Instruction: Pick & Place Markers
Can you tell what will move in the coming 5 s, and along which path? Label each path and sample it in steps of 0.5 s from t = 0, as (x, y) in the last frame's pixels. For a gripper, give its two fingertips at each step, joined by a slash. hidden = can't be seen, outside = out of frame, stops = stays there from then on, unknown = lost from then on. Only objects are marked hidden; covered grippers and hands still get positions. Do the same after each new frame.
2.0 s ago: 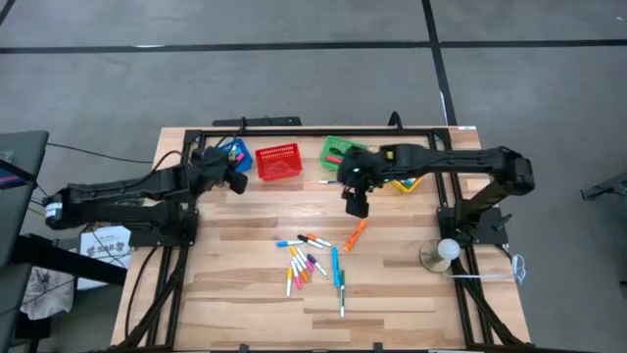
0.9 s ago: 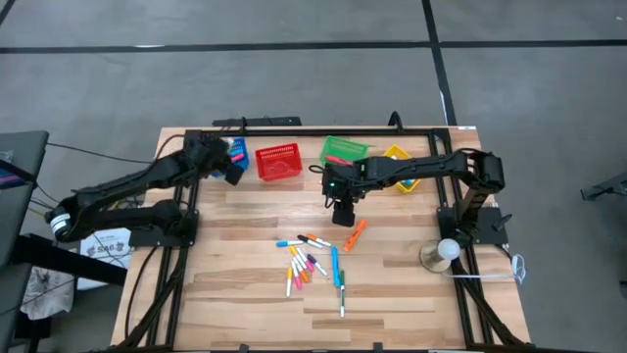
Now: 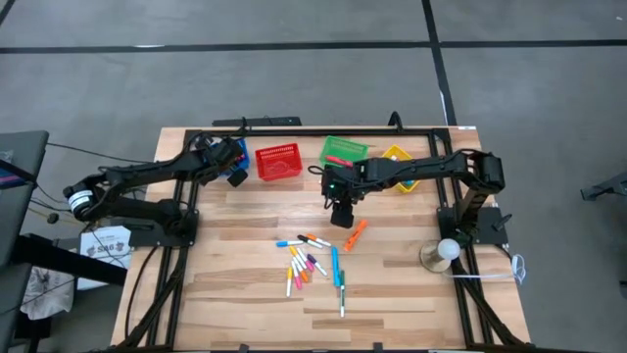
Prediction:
robot's left gripper: (225, 151)/(232, 158) (226, 149)/(234, 156) (242, 156)/(248, 163) (262, 173)/(260, 182) (273, 213)/(267, 224) (283, 222)/(279, 232) (284, 219)/(280, 229) (285, 218)/(281, 228) (285, 220)/(281, 231) (281, 221)/(280, 231) (285, 231)/(284, 240)
robot's right gripper: (334, 209)/(336, 200) (334, 209)/(336, 200) (334, 209)/(335, 200) (332, 211)/(333, 202) (331, 215)/(332, 206) (328, 216)/(329, 207) (319, 226)/(318, 218) (329, 237)/(324, 230) (348, 252)/(343, 245) (350, 246)/(348, 238) (353, 244)/(353, 237)

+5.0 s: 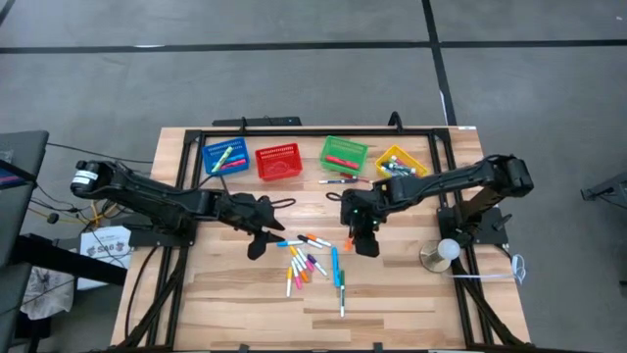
orange highlighter: (356, 234) (356, 234) (356, 234) hidden hidden (359, 235) hidden hidden hidden (309, 207) (290, 177)
robot's right gripper: (353, 244)/(353, 237) (355, 243)/(355, 235) (359, 251)/(354, 244) (356, 244)/(351, 238) (353, 242)/(349, 236) (356, 246)/(352, 240) (357, 246)/(354, 242) (357, 244)/(354, 240) (333, 233)/(331, 229) (302, 212)/(300, 207) (284, 179)/(283, 173)

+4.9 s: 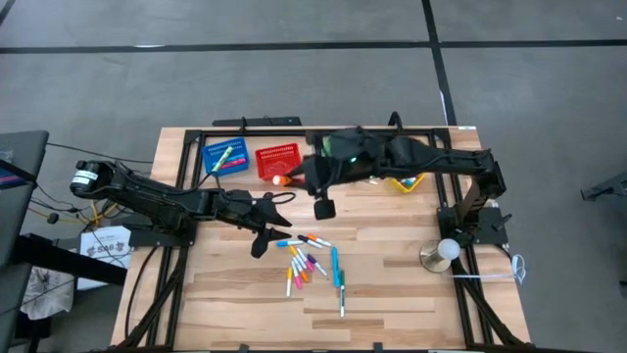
orange highlighter: (289, 181) (293, 161) (293, 161) (293, 161) (293, 161) (293, 161) (293, 163) (292, 164) (292, 164) (294, 164) (288, 161)
robot's left gripper: (292, 227)/(291, 236) (294, 222)/(293, 232) (291, 197)/(291, 209) (280, 174)/(281, 186) (282, 166)/(283, 179) (306, 164)/(306, 178) (306, 160)/(307, 174) (306, 162)/(306, 172) (306, 164)/(306, 170) (306, 164)/(306, 170) (299, 162)/(299, 168)
robot's right gripper: (285, 185)/(284, 179) (289, 164)/(289, 158) (289, 165)/(289, 158) (289, 165)/(288, 158) (289, 165)/(288, 159) (289, 166)/(289, 159) (290, 167)/(290, 161) (288, 169)/(287, 163) (288, 169)/(288, 163) (289, 179)/(288, 161) (323, 174)/(321, 149)

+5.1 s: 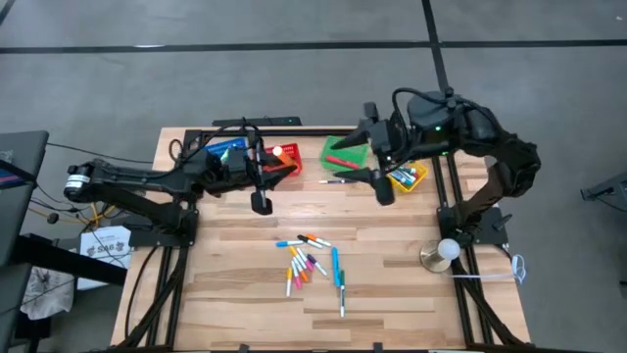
orange highlighter: (286, 160) (269, 158) (251, 155) (240, 155) (236, 156) (231, 156) stops
robot's left gripper: (295, 160)/(296, 166) (274, 161)/(276, 165) (246, 156)/(249, 160) (228, 163)/(231, 165) (220, 159)/(224, 161) (219, 156)/(228, 161) (237, 165)/(243, 169) (241, 185)/(244, 191) (256, 204)/(258, 211) (261, 213)/(262, 221) (261, 213)/(262, 221)
robot's right gripper: (333, 175)/(330, 150) (358, 187)/(357, 168) (345, 198)/(345, 180) (335, 206)/(334, 189) (344, 212)/(343, 196) (352, 219)/(351, 203) (333, 218)/(338, 203) (335, 229)/(344, 218) (318, 236)/(328, 226) (314, 243)/(325, 236) (320, 260)/(332, 254)

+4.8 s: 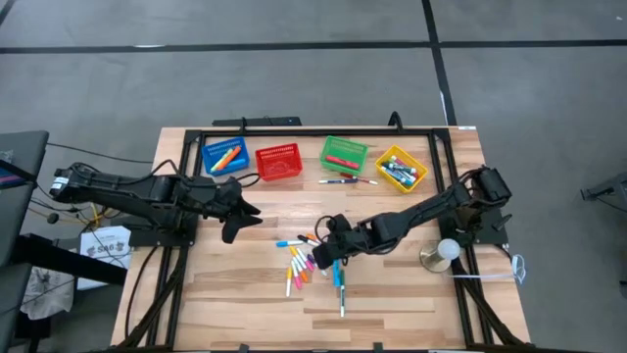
blue highlighter: (335, 267) (335, 267) (335, 267) (335, 267) (335, 267) (335, 267) (336, 266) (330, 260) (319, 250) (296, 216) (281, 194)
green-capped white marker: (342, 293) (342, 293) (342, 293) (342, 293) (342, 293) (342, 293) (355, 296) (375, 302) (393, 310) (405, 319) (414, 327)
robot's left gripper: (261, 213)/(262, 221) (261, 216)/(262, 223) (262, 219)/(262, 226) (262, 218)/(262, 226) (263, 218)/(263, 226) (263, 218)/(263, 226) (263, 218)/(263, 226) (263, 218)/(263, 226) (263, 219)/(262, 226) (247, 209)/(244, 217) (242, 191)/(238, 199)
robot's right gripper: (317, 253)/(328, 246) (328, 261)/(341, 255) (328, 257)/(341, 251) (330, 265)/(343, 258) (329, 263)/(342, 257) (333, 262)/(342, 259) (335, 262)/(338, 261) (330, 267)/(333, 266) (312, 245)/(315, 243) (290, 210)/(293, 207) (264, 176)/(265, 172)

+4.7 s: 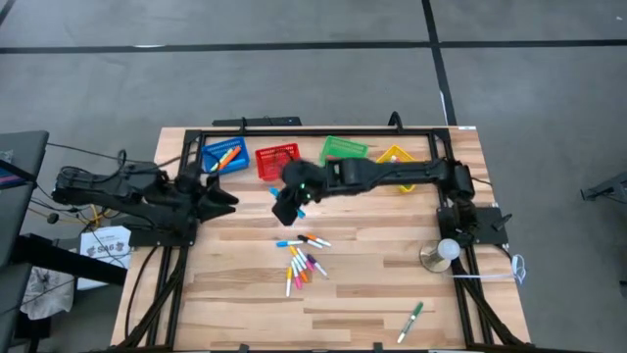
blue highlighter: (287, 202) (276, 188) (265, 175) (265, 180) (266, 184) (266, 184) (266, 184) (266, 183) (265, 177) (264, 169) (239, 160)
green-capped white marker: (409, 323) (418, 330) (426, 337) (433, 342) stops
robot's left gripper: (241, 202)/(236, 209) (248, 188)/(246, 196) (264, 189)/(263, 199) (275, 177)/(274, 186) (278, 186)/(276, 201) (282, 180)/(281, 196) (283, 177)/(282, 192) (283, 182)/(283, 187) (283, 181)/(283, 186) (280, 173)/(281, 178) (249, 160)/(253, 163)
robot's right gripper: (278, 199)/(280, 195) (259, 169)/(260, 164) (258, 173)/(258, 168) (258, 179)/(258, 173) (259, 183)/(259, 177) (258, 184)/(259, 178) (258, 184)/(259, 178) (258, 184)/(259, 178) (260, 187)/(262, 172) (288, 167)/(292, 147) (314, 157)/(322, 138)

